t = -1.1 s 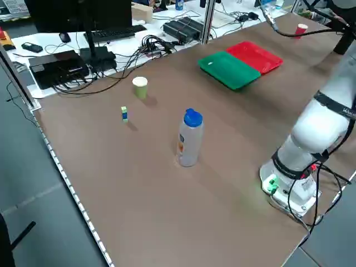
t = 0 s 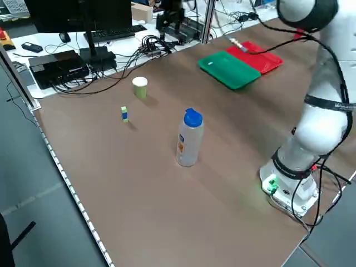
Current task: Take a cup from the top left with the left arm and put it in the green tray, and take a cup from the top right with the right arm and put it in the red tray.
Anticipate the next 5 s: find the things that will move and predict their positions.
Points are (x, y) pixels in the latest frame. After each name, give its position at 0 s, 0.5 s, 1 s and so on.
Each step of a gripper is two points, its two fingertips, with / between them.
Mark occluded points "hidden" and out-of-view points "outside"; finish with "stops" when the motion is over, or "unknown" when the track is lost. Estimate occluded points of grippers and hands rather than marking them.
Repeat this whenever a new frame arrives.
green paper cup: (140, 87) (140, 87) (140, 87) (141, 83) (141, 78) (169, 63) (200, 57) (219, 60) (234, 63) (233, 65) (233, 66)
left gripper: (161, 36)/(177, 32) (151, 56)/(165, 52) (141, 76)/(153, 71) (140, 75)/(149, 73) (141, 70)/(147, 71) (170, 54)/(173, 56) (200, 49)/(203, 50) (219, 55)/(221, 54) (234, 58)/(236, 56) (231, 55)/(235, 51) (229, 52)/(234, 47)
right gripper: outside outside outside outside outside outside outside outside (299, 27)/(302, 28) (287, 28)/(290, 29) (275, 29)/(278, 30)

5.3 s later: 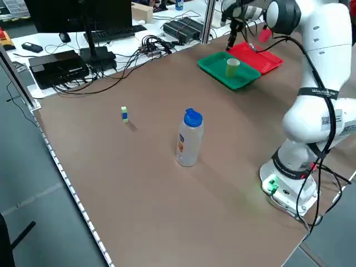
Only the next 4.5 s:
red paper cup: (265, 34) (261, 43) (258, 53) stops
left gripper: (228, 50)/(233, 44) (212, 38)/(219, 33) (197, 27)/(206, 22) (200, 18)/(212, 13) (203, 10)/(217, 5) (202, 9)/(218, 5) (201, 9)/(217, 5) (201, 8)/(217, 4) stops
right gripper: (268, 29)/(271, 30) (262, 39)/(265, 39) (256, 50)/(259, 47) (256, 44)/(261, 43) (256, 39)/(263, 39) outside outside outside outside outside

